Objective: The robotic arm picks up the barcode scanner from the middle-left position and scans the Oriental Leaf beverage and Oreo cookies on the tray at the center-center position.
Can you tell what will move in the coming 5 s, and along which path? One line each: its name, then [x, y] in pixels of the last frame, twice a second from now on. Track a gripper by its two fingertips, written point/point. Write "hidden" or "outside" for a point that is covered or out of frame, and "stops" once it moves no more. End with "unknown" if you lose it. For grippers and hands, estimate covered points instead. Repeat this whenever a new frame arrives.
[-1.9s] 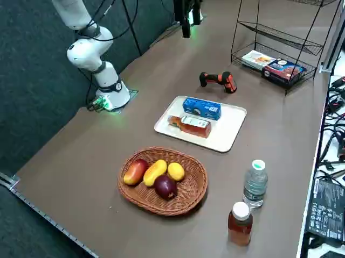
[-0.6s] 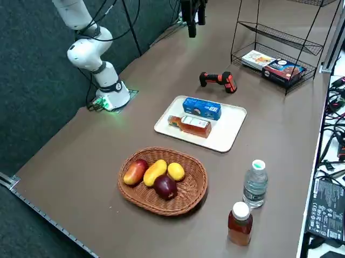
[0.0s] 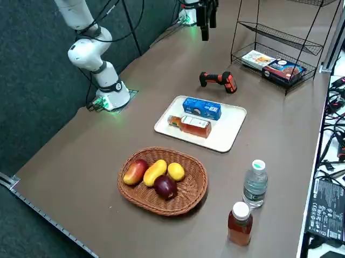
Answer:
gripper: [205, 40]/[213, 28] [216, 42]/[223, 29] [222, 48]/[228, 35] [223, 50]/[230, 39] [221, 61]/[228, 50] [215, 67]/[221, 57] [210, 72]/[215, 62] [208, 78]/[213, 68] [208, 81]/[215, 71] [207, 84]/[214, 75] [209, 85]/[213, 80]

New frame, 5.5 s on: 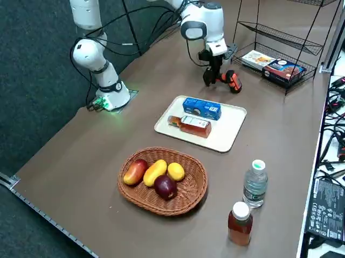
black and orange barcode scanner: [223, 80] [218, 81] [213, 82] [209, 83] [205, 86] [201, 89] [199, 91] [198, 91] [197, 93] [195, 96] [195, 98]
gripper: [213, 83]/[216, 79] [214, 75]/[218, 71] [205, 75]/[208, 70] [198, 86]/[202, 80] [194, 92]/[198, 87] [191, 93]/[195, 88] [189, 93]/[192, 88] [188, 93]/[192, 88] [188, 95]/[191, 89] [184, 99]/[188, 93] [182, 102]/[186, 96]

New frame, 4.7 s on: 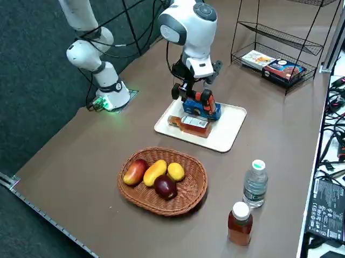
black and orange barcode scanner: [195, 97] [195, 98] [195, 99] [195, 100] [195, 104] [191, 109] [188, 111] [187, 110] [187, 109] [189, 107] [195, 104]
gripper: [184, 100]/[188, 94] [182, 102]/[186, 96] [184, 102]/[188, 96] [185, 103]/[189, 97] [185, 105]/[189, 99] [181, 111]/[185, 105] [176, 115]/[180, 108] [175, 113]/[179, 106] [176, 112]/[180, 105] [178, 111]/[182, 105] [180, 111]/[183, 104]

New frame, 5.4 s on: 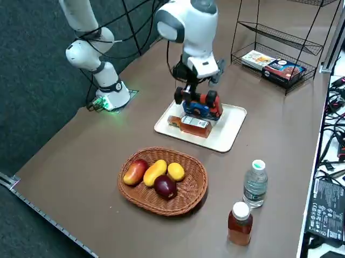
black and orange barcode scanner: [199, 101] [205, 91] [210, 81] [213, 71] [216, 61] [218, 54] [218, 56] [217, 63] [218, 69] [219, 74] [219, 78]
gripper: [187, 104]/[191, 98] [195, 92]/[198, 85] [199, 86]/[202, 79] [201, 75]/[204, 69] [206, 65]/[208, 60] [209, 56]/[211, 52] [209, 58]/[211, 53] [207, 67]/[210, 63] [209, 72]/[212, 67] [211, 77]/[213, 73] [211, 81]/[214, 77]

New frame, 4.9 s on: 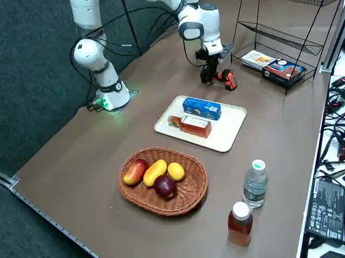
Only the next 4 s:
gripper: [211, 81]/[214, 77] [211, 81]/[214, 76] [215, 74]/[222, 64] [219, 57]/[228, 46] [215, 51]/[222, 39] [211, 48]/[217, 35] [198, 45]/[207, 32] [189, 43]/[199, 31] [175, 40]/[187, 27]

